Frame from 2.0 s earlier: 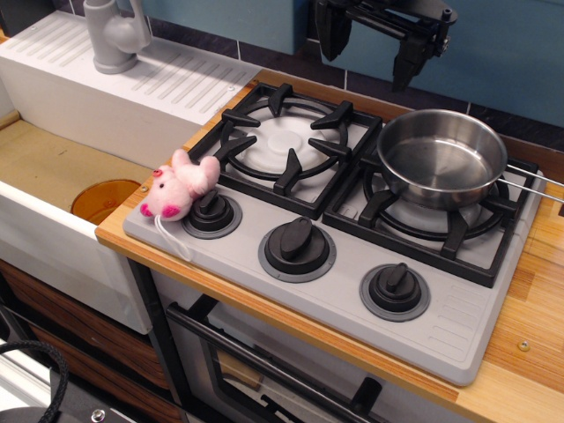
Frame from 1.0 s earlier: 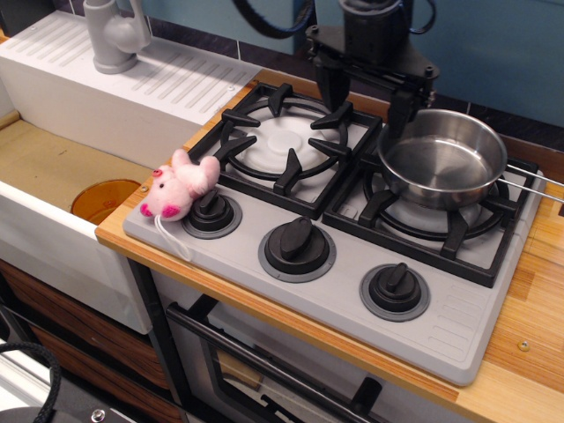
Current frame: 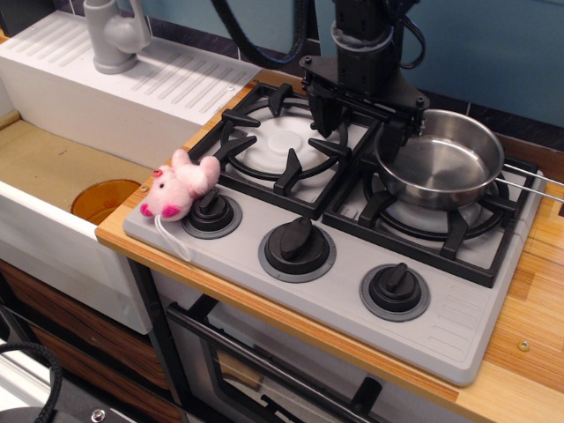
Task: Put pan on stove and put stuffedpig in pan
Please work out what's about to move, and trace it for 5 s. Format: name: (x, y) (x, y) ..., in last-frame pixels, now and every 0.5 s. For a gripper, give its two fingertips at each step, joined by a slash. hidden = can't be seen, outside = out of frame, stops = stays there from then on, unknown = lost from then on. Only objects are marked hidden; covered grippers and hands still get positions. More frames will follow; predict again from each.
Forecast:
steel pan with wire handle: (440, 160) (440, 160) (440, 160) (441, 172) (441, 182) (427, 140) (419, 111) (352, 80) (304, 58) (293, 75) (275, 99)
black robot gripper: (326, 136)/(387, 162) (341, 145)/(402, 172) (352, 150)/(404, 172) (367, 160)/(383, 168) (367, 163)/(382, 170) (359, 106)/(374, 114) (352, 71)/(367, 78) (292, 44)/(305, 50) (248, 23)/(261, 29) (241, 42)/(253, 48) (225, 64)/(236, 71)

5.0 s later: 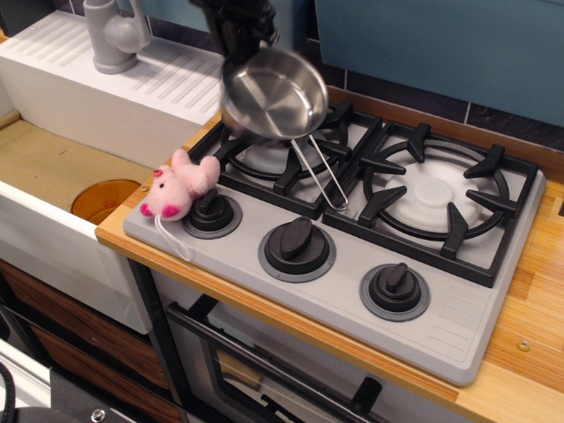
steel pan with wire handle: (275, 99) (267, 108) stops
pink stuffed pig: (180, 186) (180, 186) (180, 186) (180, 186) (180, 186) (179, 186) (176, 184) (177, 183) (159, 187) (171, 167) (182, 71)
black robot gripper: (225, 64)/(236, 71) (211, 68)/(247, 86) (211, 57)/(258, 82) (208, 44)/(257, 69) (193, 69)/(243, 99) (176, 130)/(227, 166) (164, 174)/(214, 211) (183, 166)/(225, 200) (162, 174)/(182, 189) (177, 153)/(197, 168) (194, 53)/(213, 68)

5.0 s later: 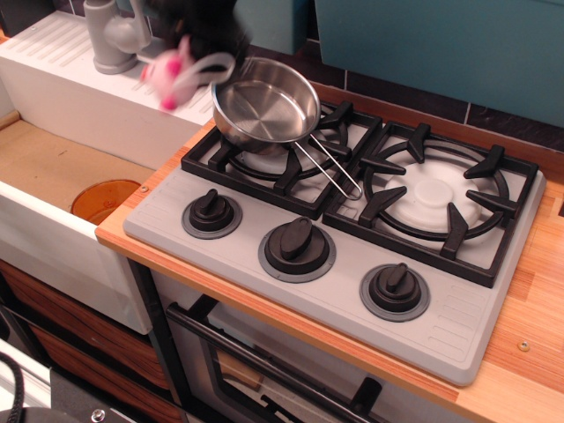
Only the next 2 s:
pink stuffed pig: (182, 71) (234, 29) (263, 69) (276, 88) (289, 108)
black robot gripper: (194, 53)/(213, 68) (242, 24)/(260, 39) (249, 23)/(288, 51) (245, 27)/(288, 59) (241, 32)/(287, 66)

